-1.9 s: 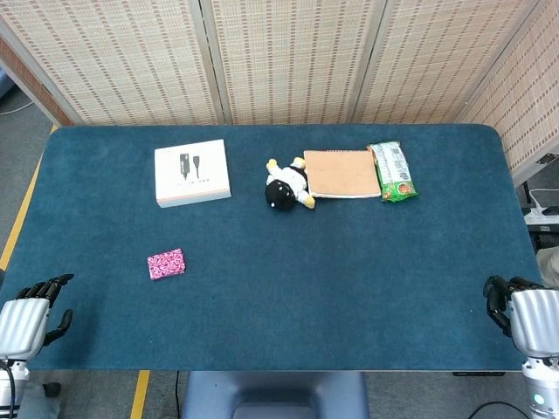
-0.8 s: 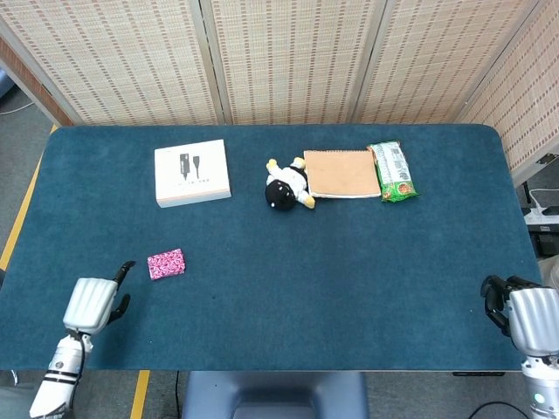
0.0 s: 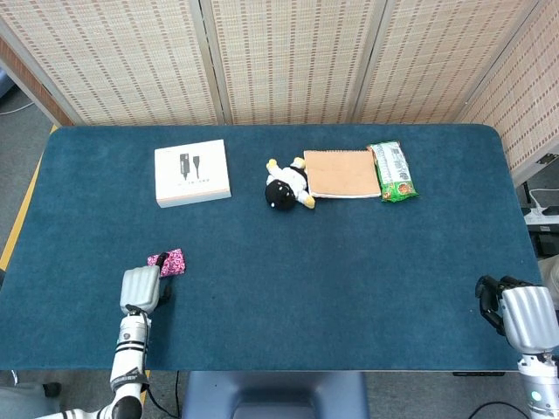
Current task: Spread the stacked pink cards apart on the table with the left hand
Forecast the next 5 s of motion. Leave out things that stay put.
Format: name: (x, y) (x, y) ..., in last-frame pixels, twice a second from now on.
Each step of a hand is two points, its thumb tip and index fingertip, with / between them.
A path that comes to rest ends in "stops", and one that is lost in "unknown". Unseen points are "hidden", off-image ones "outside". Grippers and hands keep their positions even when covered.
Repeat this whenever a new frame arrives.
pink patterned card: (166, 264) (166, 264) (166, 264) (166, 263) (166, 263) (167, 263) (166, 263) (166, 263) (165, 264) (155, 263) (114, 266)
left robot hand: (169, 285)/(167, 253) (176, 278)/(168, 248) (175, 277)/(166, 249) (174, 277)/(165, 250) (176, 277)/(167, 250) (176, 276)/(167, 248) (173, 275)/(164, 247) (172, 275)/(163, 247) (171, 276)/(162, 248) (157, 277)/(150, 246) (115, 279)/(109, 250)

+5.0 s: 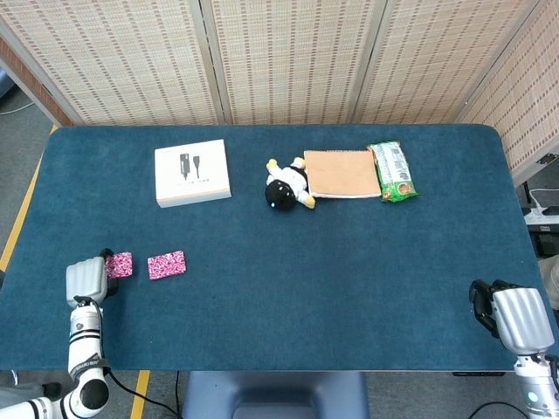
pink patterned card: (167, 264) (167, 264) (167, 264) (167, 264) (167, 264) (167, 264) (166, 264) (165, 264) (165, 264) (163, 264) (141, 271)
left robot hand: (115, 279)/(109, 250) (107, 285)/(101, 257) (114, 287)/(105, 249) (153, 284)/(147, 251) (169, 281)/(165, 252) (173, 278)/(169, 250) (170, 276)/(164, 245) (169, 277)/(162, 246) (168, 277)/(162, 248) (165, 278)/(159, 249) (141, 286)/(134, 256)

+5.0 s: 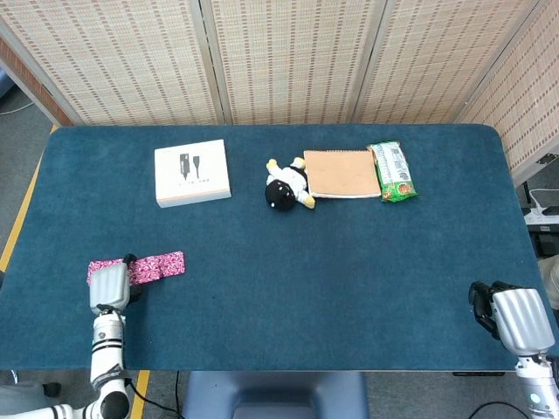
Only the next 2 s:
pink patterned card: (141, 271) (101, 293) (100, 298) stops
left robot hand: (141, 286)/(134, 256) (100, 309)/(93, 278) (100, 313)/(92, 282) (103, 314)/(95, 279) (105, 297)/(102, 266)

